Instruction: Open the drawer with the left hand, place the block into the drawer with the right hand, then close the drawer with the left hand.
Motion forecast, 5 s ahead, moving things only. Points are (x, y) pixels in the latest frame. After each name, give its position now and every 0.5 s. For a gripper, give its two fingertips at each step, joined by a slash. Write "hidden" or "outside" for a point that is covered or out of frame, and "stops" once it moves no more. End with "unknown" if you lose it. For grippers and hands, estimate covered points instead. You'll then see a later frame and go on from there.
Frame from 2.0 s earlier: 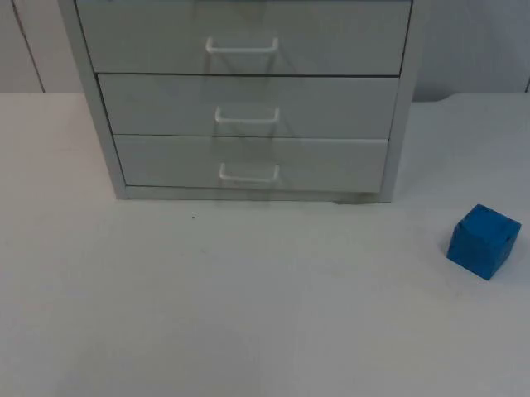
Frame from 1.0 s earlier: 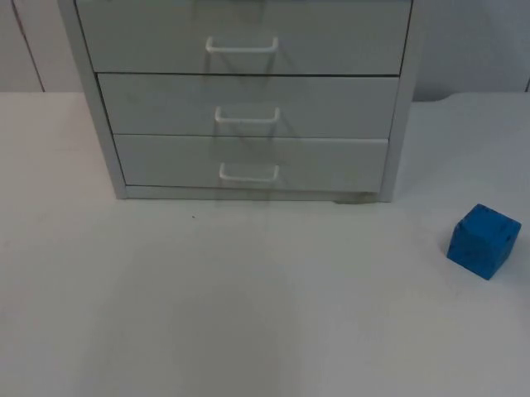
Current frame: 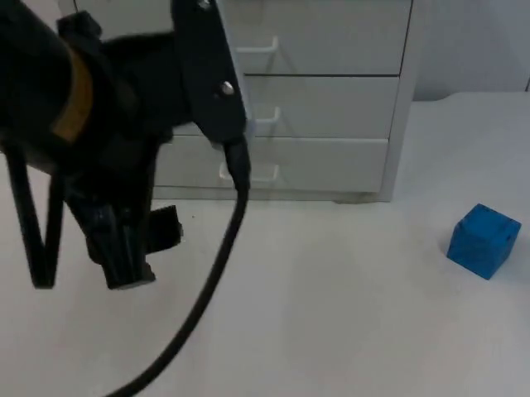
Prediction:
gray drawer with white handle: (251, 163) (251, 163) (251, 163) (251, 163) (251, 163) (250, 170) (246, 194) (244, 226) stops
robot's left gripper: (143, 142)/(161, 223) (222, 172)/(219, 227) (266, 181)/(265, 227) (252, 175)/(251, 215) (257, 176)/(255, 213) (255, 188)/(254, 192) (237, 263)/(236, 267) (246, 318)/(245, 323) (252, 307)/(248, 333) (259, 293)/(251, 348) (273, 229)/(296, 290)

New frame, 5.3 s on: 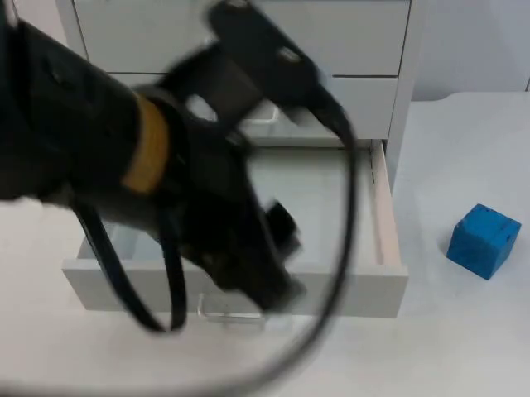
blue block: (484, 241) (484, 241) (484, 241) (484, 241) (484, 241) (484, 241) (484, 241) (484, 241) (484, 241) (484, 241) (501, 201)
robot's left gripper: (237, 203)/(277, 250) (47, 208)/(102, 217) (13, 198)/(72, 206) outside outside outside outside outside outside outside outside
robot's right gripper: outside outside outside outside outside outside outside outside (508, 214)/outside (469, 243)/(514, 207) (474, 250)/(499, 231)

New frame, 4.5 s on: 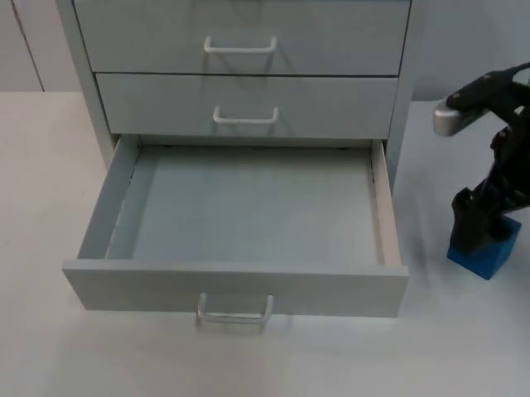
blue block: (484, 241) (501, 201) (518, 153) (524, 94) (400, 137) (313, 167) (279, 203) (274, 214) stops
robot's right gripper: (469, 243)/(514, 207) (474, 250)/(499, 231) (528, 135)/outside outside (401, 113)/(450, 97) (288, 168)/(333, 160) (255, 199)/(296, 193) (254, 218)/(293, 211) (242, 183)/(295, 178) (276, 169)/(336, 157) (313, 206)/(372, 186)

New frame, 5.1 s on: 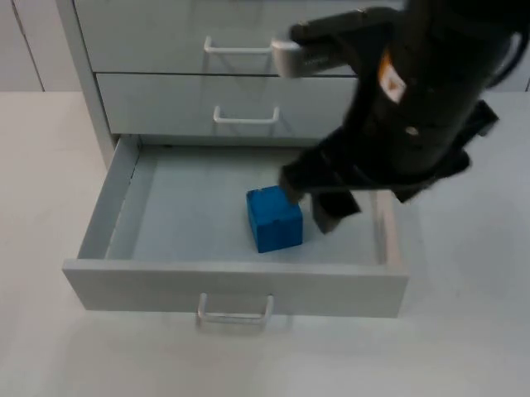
blue block: (275, 218) (275, 218) (275, 218) (275, 218) (275, 218) (275, 218) (275, 218) (275, 218) (275, 218) (275, 213) (274, 207)
robot's left gripper: outside outside outside outside outside outside (125, 205)/(125, 205) (264, 251)/(264, 251) (247, 299)/(247, 299) (218, 321)/(218, 321) (214, 300)/(214, 300)
robot's right gripper: (331, 218)/(390, 198) (498, 231)/outside outside outside outside outside outside outside outside outside outside

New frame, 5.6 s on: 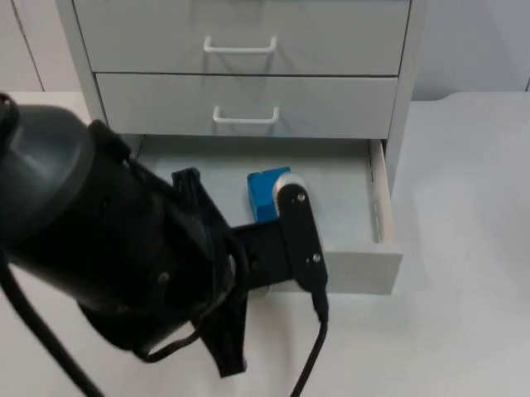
gray drawer with white handle: (243, 215) (246, 194) (247, 175) (249, 164) stops
blue block: (274, 199) (275, 168) hidden hidden hidden hidden hidden hidden hidden hidden hidden
robot's left gripper: (223, 269)/(223, 269) (240, 235)/(240, 235) (241, 190)/(241, 190) (232, 167)/(232, 167) (240, 188)/(240, 188) (235, 241)/(235, 241) (166, 246)/(166, 246) (28, 172)/(28, 172) outside outside outside

